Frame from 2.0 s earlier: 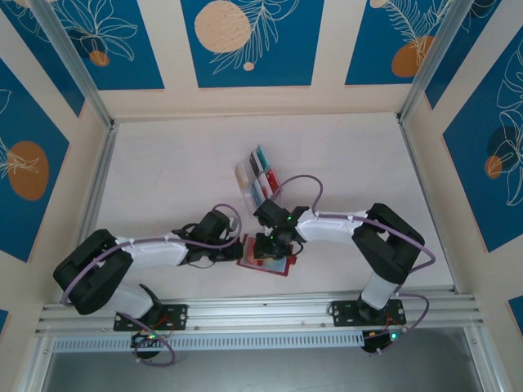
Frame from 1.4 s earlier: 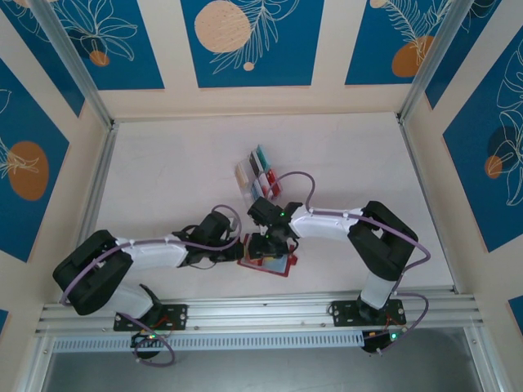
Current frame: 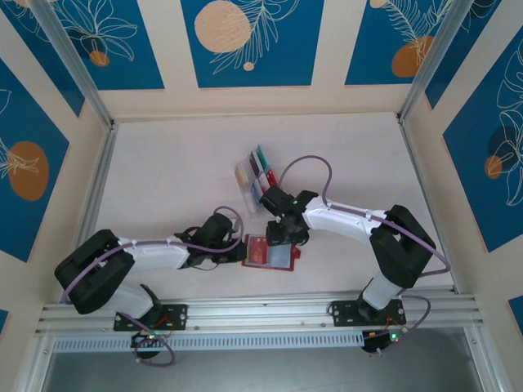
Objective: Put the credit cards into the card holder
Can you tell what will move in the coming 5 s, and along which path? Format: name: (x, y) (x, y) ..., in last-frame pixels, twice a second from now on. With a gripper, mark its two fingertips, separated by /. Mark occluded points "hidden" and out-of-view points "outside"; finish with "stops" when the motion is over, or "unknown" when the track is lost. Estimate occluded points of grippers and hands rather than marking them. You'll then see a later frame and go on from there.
robot's left gripper: (246, 254)/(247, 254) (246, 254)/(247, 254) (246, 255)/(247, 254) (246, 255)/(247, 254) (247, 255)/(248, 255) (239, 260)/(244, 259) (224, 260)/(233, 258) (214, 256)/(225, 254) (228, 225)/(238, 222) (241, 212)/(250, 209) (244, 210)/(252, 206)
robot's right gripper: (274, 241)/(288, 239) (277, 242)/(291, 241) (275, 241)/(289, 239) (270, 242)/(283, 242) (258, 249)/(270, 249) (248, 252)/(261, 252) (243, 247)/(257, 248) (254, 232)/(269, 231) (275, 175)/(286, 176) (270, 176)/(279, 178) (266, 176)/(274, 178)

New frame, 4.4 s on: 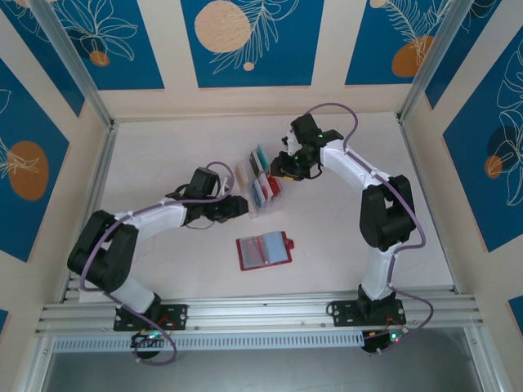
robot's left gripper: (240, 213)/(248, 209) (243, 210)/(252, 206) (244, 209)/(252, 205) (245, 209)/(253, 206) (245, 209)/(253, 206) (245, 209)/(253, 206) (245, 211)/(253, 207) (245, 211)/(253, 207) (244, 209)/(251, 206) (253, 184)/(257, 183) (270, 180)/(272, 179)
robot's right gripper: (272, 176)/(282, 177) (266, 176)/(274, 178) (266, 180)/(275, 182) (267, 179)/(273, 181) (268, 178)/(272, 180) (264, 181)/(272, 183) (265, 181)/(270, 183) (268, 179)/(271, 180) (274, 179)/(275, 179) stops

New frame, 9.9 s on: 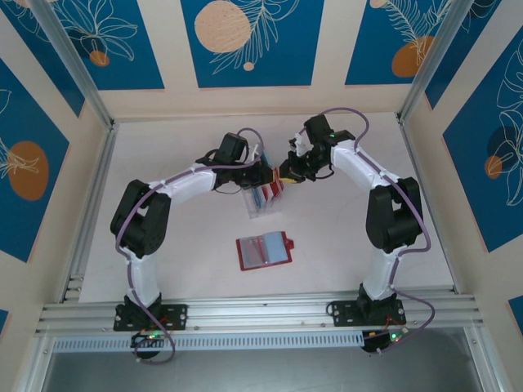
red credit card: (278, 180) (277, 180) (277, 179) (278, 178) (278, 178) (277, 180) (279, 180) (284, 179) (289, 182) (298, 186) (284, 216)
robot's left gripper: (274, 181)/(276, 181) (274, 181)/(275, 181) (274, 182)/(275, 181) (274, 181)/(275, 181) (273, 181)/(275, 181) (271, 184)/(273, 183) (267, 179)/(269, 179) (256, 190)/(259, 189) (248, 201)/(252, 200) (248, 223)/(253, 223) (246, 247)/(251, 247)
robot's right gripper: (278, 178)/(280, 179) (278, 178)/(280, 179) (278, 177)/(281, 178) (278, 176)/(280, 177) (279, 176)/(280, 176) (279, 178)/(280, 178) (284, 177)/(285, 177) (288, 175)/(289, 176) (294, 178)/(294, 178) (308, 176)/(308, 177) (291, 213)/(291, 213)

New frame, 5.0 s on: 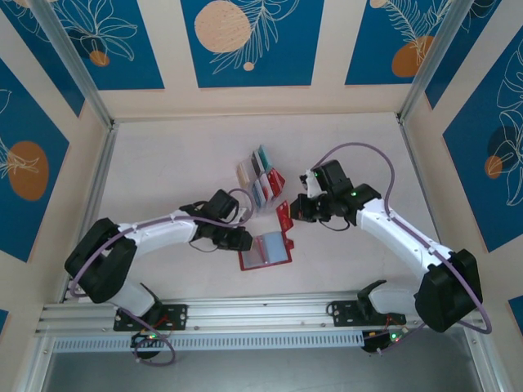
red credit card: (284, 216) (270, 240) (264, 245) (260, 248) (257, 249) (256, 250) stops
robot's left gripper: (246, 247)/(251, 247) (244, 250)/(248, 251) (243, 250)/(248, 251) (243, 251)/(247, 251) (243, 251)/(247, 251) (237, 255)/(240, 255) (238, 261)/(240, 261) stops
robot's right gripper: (290, 213)/(291, 213) (276, 235)/(276, 235) (270, 240)/(270, 240) (265, 244)/(266, 244) (263, 248)/(264, 248) (265, 248)/(266, 248) (263, 249)/(264, 249) (261, 251)/(261, 251) (259, 249)/(268, 250) (275, 240)/(292, 241) (278, 242)/(299, 242)

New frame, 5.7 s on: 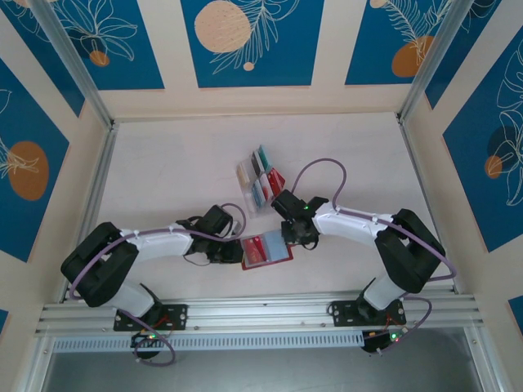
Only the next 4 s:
robot's left gripper: (240, 260)/(242, 260) (241, 261)/(244, 261) (240, 259)/(243, 259) (217, 251)/(221, 250) (214, 246)/(219, 246) (237, 239)/(242, 239) (245, 246)/(249, 246) (243, 251)/(247, 251) (244, 250)/(248, 251)
robot's right gripper: (293, 238)/(298, 238) (276, 229)/(277, 229) (245, 241)/(246, 241) (229, 243)/(237, 244) (243, 231)/(252, 231) (264, 247)/(264, 247) (256, 248)/(263, 248) (263, 242)/(276, 242) (255, 246)/(262, 248)

